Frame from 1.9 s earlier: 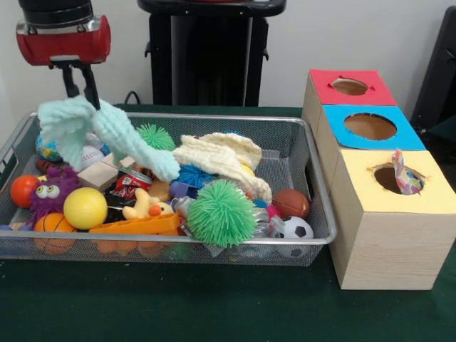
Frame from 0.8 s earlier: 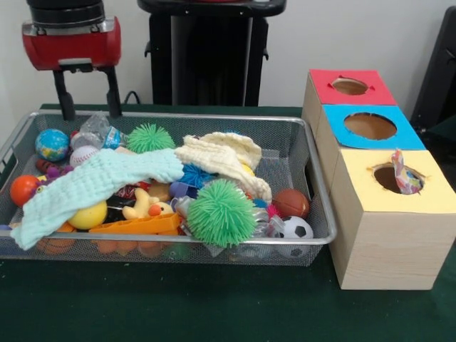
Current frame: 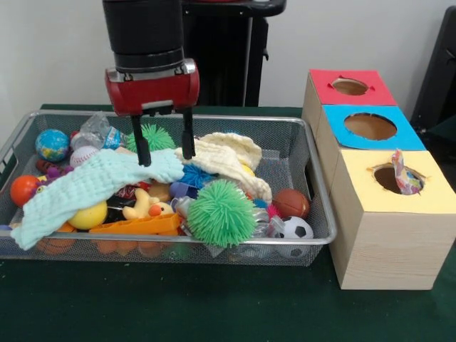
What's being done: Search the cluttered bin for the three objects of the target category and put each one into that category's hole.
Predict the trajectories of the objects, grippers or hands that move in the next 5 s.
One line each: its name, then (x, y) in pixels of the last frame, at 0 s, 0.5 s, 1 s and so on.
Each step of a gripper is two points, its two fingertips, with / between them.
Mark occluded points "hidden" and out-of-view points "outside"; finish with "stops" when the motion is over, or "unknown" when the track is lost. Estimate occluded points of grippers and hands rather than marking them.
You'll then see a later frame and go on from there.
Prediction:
mint green cloth: (91, 186) (91, 186) (91, 186) (91, 186) (90, 187) (88, 186) (83, 184) (78, 177) (76, 175) stops
large green spiky ball: (222, 213) (224, 213) (223, 216) (217, 221) (214, 222) (199, 207) (151, 165) (124, 147) (124, 187) (123, 197) (123, 197)
robot gripper: (145, 166)/(189, 159) (178, 194)/(216, 186) (189, 218)/(226, 209) (184, 231)/(213, 224) (188, 230)/(201, 227) (177, 202)/(190, 200) (139, 143)/(154, 140) (113, 126)/(129, 125) (104, 134)/(137, 133) (126, 138)/(164, 136) (171, 140)/(208, 137)

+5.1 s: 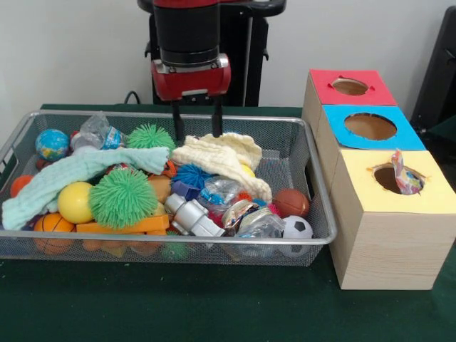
mint green cloth: (76, 175) (76, 175) (74, 175) (73, 175) (72, 175) (67, 174) (63, 173) (62, 173) (54, 169) (41, 169) (38, 169)
cream cloth: (225, 159) (225, 160) (225, 163) (225, 165) (219, 162) (205, 160) (201, 162) (199, 164) (179, 156) (157, 156) (147, 157)
dark blue spiky ball: (192, 180) (192, 180) (185, 184) (184, 186) (177, 184) (166, 182) (159, 185) (156, 185) (147, 174) (127, 166) (118, 165)
blue spiky ball: (229, 154) hidden hidden (229, 155) (228, 155) (225, 156) (224, 158) (223, 158) (221, 161) (218, 163) (218, 163)
robot gripper: (180, 140)/(217, 137) (201, 172)/(234, 167) (190, 196)/(219, 192) (197, 204)/(213, 202) (186, 187)/(201, 186) (164, 170)/(180, 169) (158, 179)/(175, 176) (156, 182)/(172, 178) (142, 162)/(158, 158) (120, 151)/(136, 149) (108, 150)/(125, 149)

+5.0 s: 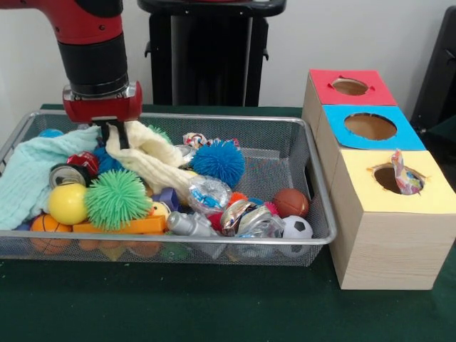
cream cloth: (147, 157) (148, 158) (156, 155) (168, 157) (169, 158) (168, 157) (168, 157) (171, 156) (175, 153) stops
dark blue spiky ball: (118, 165) (118, 165) (125, 165) (129, 165) stops
robot gripper: (108, 150)/(125, 149) (100, 158)/(134, 156) (131, 165)/(167, 162) (187, 164)/(222, 157) (209, 149)/(244, 143) (202, 135)/(237, 129) (190, 135)/(224, 132) (178, 143)/(210, 143) (170, 142)/(200, 143) (172, 138)/(203, 139) (189, 129)/(219, 130)

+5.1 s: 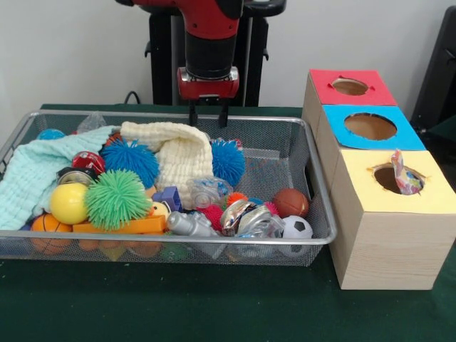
crumpled multicoloured paper: (215, 148) (215, 148) (215, 149) (218, 150) (221, 150) (224, 153) (229, 152) stops
blue spiky ball: (219, 163) (219, 163) (220, 163) (223, 165) (226, 168) stops
robot gripper: (193, 127)/(223, 128) (199, 129)/(228, 129) (202, 141)/(232, 141) (203, 150)/(233, 150) (211, 153)/(225, 153) (217, 150)/(226, 150) (234, 137)/(244, 137) (251, 125)/(264, 126) (250, 124)/(277, 124) (241, 124)/(274, 125) (214, 129)/(247, 131)

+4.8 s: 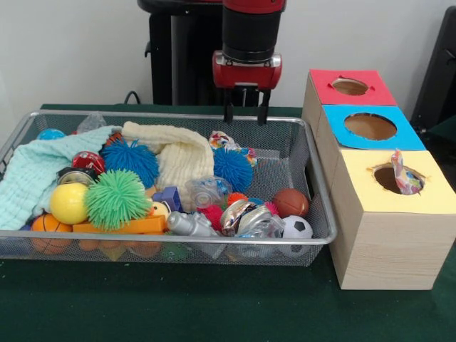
crumpled multicoloured paper: (231, 150) (231, 150) (231, 150) (231, 150) (232, 150) (232, 150) (234, 154) (237, 160) (240, 163) (241, 157) (247, 132)
robot gripper: (229, 124)/(261, 125) (192, 138)/(225, 140) (182, 152)/(214, 155) (185, 152)/(217, 155) (191, 138)/(223, 141) (201, 136)/(232, 137) (212, 143)/(241, 143) (225, 151)/(240, 150) (231, 155)/(241, 155) (236, 144)/(246, 143) (244, 116)/(254, 115)

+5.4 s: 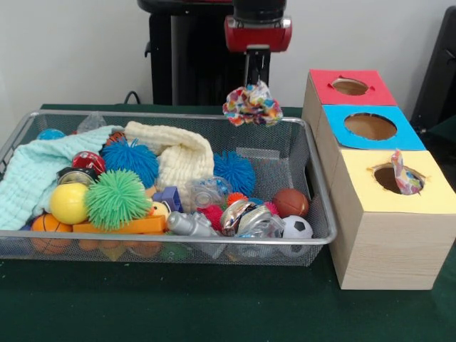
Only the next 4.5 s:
crumpled multicoloured paper: (252, 105) (298, 56) (369, 47) (403, 74) (400, 121) (395, 153) (401, 164) (406, 175) (410, 186) (415, 189)
robot gripper: (252, 88)/(262, 88) (297, 35)/(307, 36) (360, 28)/(371, 28) (392, 53)/(404, 53) (392, 101)/(405, 101) (390, 130)/(403, 131) (400, 140)/(413, 141) (410, 155)/(424, 156) (416, 173)/(429, 174) (417, 178)/(430, 179)

